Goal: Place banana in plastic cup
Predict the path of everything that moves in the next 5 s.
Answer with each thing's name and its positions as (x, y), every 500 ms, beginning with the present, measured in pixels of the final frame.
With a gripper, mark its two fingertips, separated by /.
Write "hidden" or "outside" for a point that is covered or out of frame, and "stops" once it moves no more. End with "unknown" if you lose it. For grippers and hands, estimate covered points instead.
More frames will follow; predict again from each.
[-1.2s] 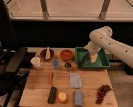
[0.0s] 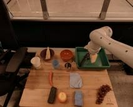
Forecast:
robot's right gripper: (91, 63)/(85, 51) (91, 63)/(85, 51) (91, 61)/(83, 49) (80, 55)/(70, 44) (74, 54)/(63, 44) (73, 53)/(62, 44) (61, 51)/(49, 44) (51, 51)/(40, 44) (51, 51)/(39, 44) (49, 53)/(37, 47) (49, 55)/(38, 49)

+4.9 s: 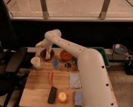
peeled banana: (48, 54) (48, 54) (48, 54) (46, 53) (44, 52) (42, 49) (46, 47) (50, 51) (52, 57) (51, 61) (52, 64)
robot's right gripper: (48, 54)/(37, 49) (49, 55)/(39, 49) (49, 56)/(40, 49) (47, 56)/(40, 51) (45, 55)/(42, 53) (44, 50)/(43, 49) (47, 48)/(47, 47) (52, 51)/(51, 50) (53, 57)/(52, 57) (52, 63)/(51, 62) (55, 68)/(49, 62)

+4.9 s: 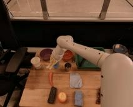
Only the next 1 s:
peeled banana: (52, 64) (54, 62) (55, 63)
robot's right gripper: (55, 67)/(49, 63) (59, 68)/(49, 59) (59, 66)/(50, 56)

